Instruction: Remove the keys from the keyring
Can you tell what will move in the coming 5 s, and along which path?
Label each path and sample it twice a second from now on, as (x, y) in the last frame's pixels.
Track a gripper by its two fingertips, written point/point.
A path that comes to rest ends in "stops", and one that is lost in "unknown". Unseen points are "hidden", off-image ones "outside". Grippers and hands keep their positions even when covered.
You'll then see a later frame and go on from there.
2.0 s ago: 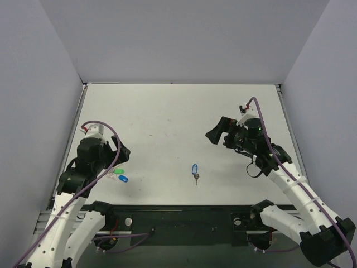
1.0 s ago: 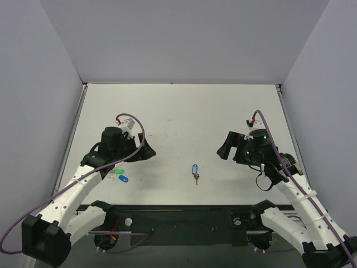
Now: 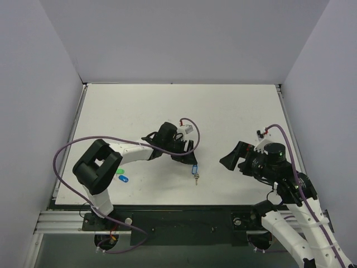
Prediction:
keyring with key and blue tag: (195, 174) (195, 174) (195, 175) (197, 176) (205, 158) (210, 144) (211, 127) (203, 113) (205, 100) (205, 99) (202, 98)
robot's left gripper: (188, 160)/(197, 163) (194, 165)/(201, 168) (196, 169)/(200, 171) (198, 171)/(198, 171) (206, 154)/(206, 154) (213, 140)/(213, 140) (211, 115)/(211, 115) (204, 104)/(204, 104) (209, 92)/(209, 92) (206, 88)/(206, 88) (200, 84)/(200, 84)
robot's right gripper: (221, 160)/(238, 165) (220, 161)/(237, 166) (220, 162)/(237, 166) (219, 161)/(236, 166) (219, 146)/(234, 152) (224, 113)/(228, 117) (230, 84)/(219, 90) (226, 94)/(207, 97) (213, 100)/(195, 103) (209, 102)/(194, 104) (207, 102)/(195, 104)

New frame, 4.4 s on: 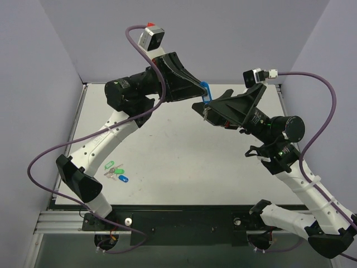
keyring with key and blue tag: (206, 99) (203, 99) (200, 98) (198, 97) (196, 96) (195, 96) (194, 99) (191, 110) (194, 141) (198, 153) (198, 154)
robot's left gripper: (207, 89)/(207, 89) (202, 84)/(202, 84) (194, 83)/(194, 83) (194, 83)/(194, 83) (194, 82)/(194, 82) (193, 82)/(193, 82) (194, 83)/(194, 83) (179, 88)/(175, 96) (161, 104)/(162, 116) (180, 130)/(179, 138) (189, 137)/(188, 143)
robot's right gripper: (209, 102)/(193, 104) (208, 102)/(194, 104) (207, 99)/(198, 101) (204, 98)/(198, 99) (200, 98)/(196, 99) (197, 99)/(195, 100) (194, 101)/(194, 102) (195, 108)/(194, 108) (192, 139)/(192, 139) (196, 150)/(196, 150) (196, 152)/(196, 151)

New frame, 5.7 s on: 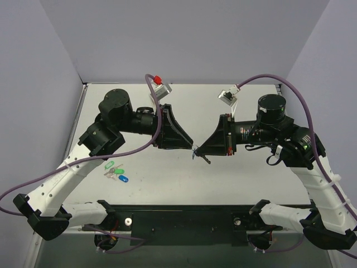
keyring with key and blue tag: (199, 154) (198, 154) (199, 146) (201, 137) (201, 130) (201, 123) (198, 117) (199, 116) (199, 117) (200, 126) (202, 137)
robot's left gripper: (192, 142)/(192, 146) (194, 144)/(194, 144) (197, 137)/(197, 137) (198, 128)/(198, 128) (198, 118)/(198, 118) (196, 115)/(196, 115) (196, 108)/(196, 108) (196, 106)/(196, 106) (195, 106)/(195, 106) (195, 112)/(195, 112) (194, 131)/(194, 131)
robot's right gripper: (197, 152)/(197, 152) (197, 152)/(197, 151) (197, 151)/(201, 146) (200, 119)/(199, 119) (205, 119)/(204, 119) (209, 110)/(210, 111) (203, 110)/(203, 111) (199, 110)/(199, 110) (198, 108)/(198, 109) (197, 115)/(197, 115) (199, 136)/(199, 136)

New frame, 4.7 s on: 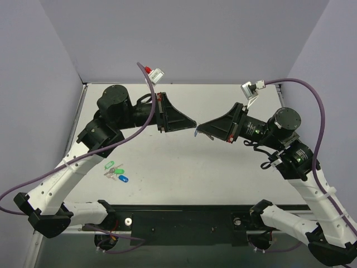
keyring with key and blue tag: (202, 133) (202, 141) (198, 128) (194, 120) (193, 118) (193, 117) (193, 116) (193, 116) (192, 116) stops
robot's left gripper: (195, 123)/(195, 123) (188, 126)/(190, 128) (180, 111)/(180, 111) (186, 108)/(185, 109) (187, 107)/(186, 108) (186, 105)/(184, 106) (189, 106)/(188, 106) (187, 105)/(186, 106) (184, 103)/(183, 105) (187, 104)/(186, 105) (187, 104)/(186, 104)
robot's right gripper: (199, 126)/(199, 126) (200, 136)/(200, 136) (197, 118)/(197, 118) (193, 112)/(193, 112) (191, 112)/(191, 112) (192, 110)/(192, 110) (191, 108)/(191, 108) (191, 108)/(191, 108) (191, 108)/(190, 108) (189, 109)/(189, 109) (188, 110)/(188, 110)

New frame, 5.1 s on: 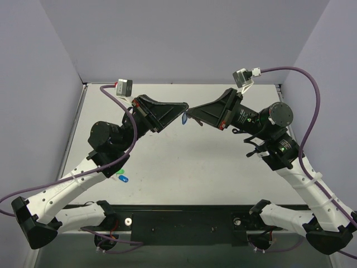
keyring with key and blue tag: (190, 118) (190, 124) (197, 138) (203, 151) (201, 143) (195, 124) (191, 119) (188, 119) (189, 119) (190, 124) (193, 137)
robot's left gripper: (187, 104)/(187, 104) (187, 111)/(187, 111) (195, 128)/(195, 128) (200, 140)/(200, 141) (176, 116)/(176, 119) (174, 110)/(173, 110) (182, 109)/(182, 109) (184, 108)/(184, 109) (186, 109)/(186, 109) (186, 113)/(186, 113) (188, 131)/(188, 131)
robot's right gripper: (188, 110)/(188, 110) (188, 117)/(188, 117) (195, 134)/(195, 133) (200, 145)/(200, 145) (201, 140)/(202, 140) (195, 118)/(195, 118) (192, 113)/(192, 113) (188, 113)/(188, 113) (188, 113)/(188, 113) (188, 117)/(188, 117) (189, 132)/(189, 132)

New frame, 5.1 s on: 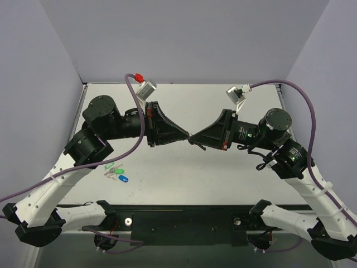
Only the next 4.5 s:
keyring with key and blue tag: (194, 141) (194, 148) (191, 142) (188, 134) (186, 130) (186, 128) (188, 130) (191, 137) (192, 145) (195, 145)
robot's left gripper: (189, 136)/(189, 136) (188, 145)/(188, 146) (175, 124)/(177, 133) (177, 118)/(177, 122) (178, 118)/(178, 121) (180, 119)/(180, 119) (182, 120)/(182, 120) (185, 131)/(185, 131) (187, 141)/(187, 141) (187, 138)/(188, 144)
robot's right gripper: (190, 137)/(190, 137) (190, 147)/(190, 147) (189, 141)/(189, 141) (185, 128)/(185, 127) (184, 125)/(184, 124) (183, 123)/(183, 123) (184, 125)/(184, 124) (188, 134)/(188, 133) (189, 143)/(189, 143) (191, 144)/(192, 143)

